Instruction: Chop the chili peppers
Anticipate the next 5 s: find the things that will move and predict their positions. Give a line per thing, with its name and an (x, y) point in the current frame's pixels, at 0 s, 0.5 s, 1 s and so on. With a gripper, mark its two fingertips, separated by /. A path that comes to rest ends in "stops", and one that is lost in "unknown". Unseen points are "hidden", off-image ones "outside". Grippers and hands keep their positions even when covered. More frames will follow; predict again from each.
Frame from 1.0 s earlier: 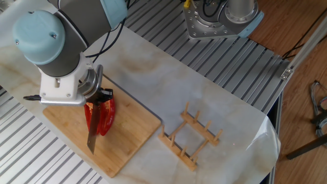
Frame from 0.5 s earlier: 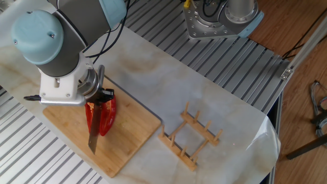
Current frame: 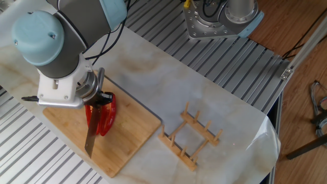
steel knife: (96, 113) (96, 117) (96, 120) (96, 123) (96, 128) (96, 132) (96, 132) (95, 126) (93, 111) (96, 87) (101, 79)
red chili pepper half: (92, 115) (93, 115) (94, 116) (95, 117) (95, 120) (94, 121) (90, 121) stops
gripper: (98, 105)/(97, 105) (97, 109)/(97, 109) (98, 113)/(98, 113) (98, 115)/(98, 115) (98, 120)/(97, 120) (98, 125)/(97, 125) (99, 126)/(98, 126) (97, 118)/(96, 118) (95, 100)/(95, 100) (97, 81)/(97, 81) (103, 68)/(103, 68)

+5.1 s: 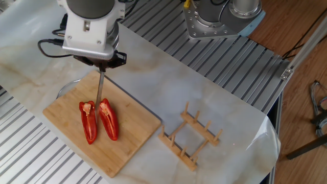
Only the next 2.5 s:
gripper: (104, 68)/(104, 68) (106, 71)/(105, 71) (108, 72)/(107, 72) (110, 69)/(110, 69) stops

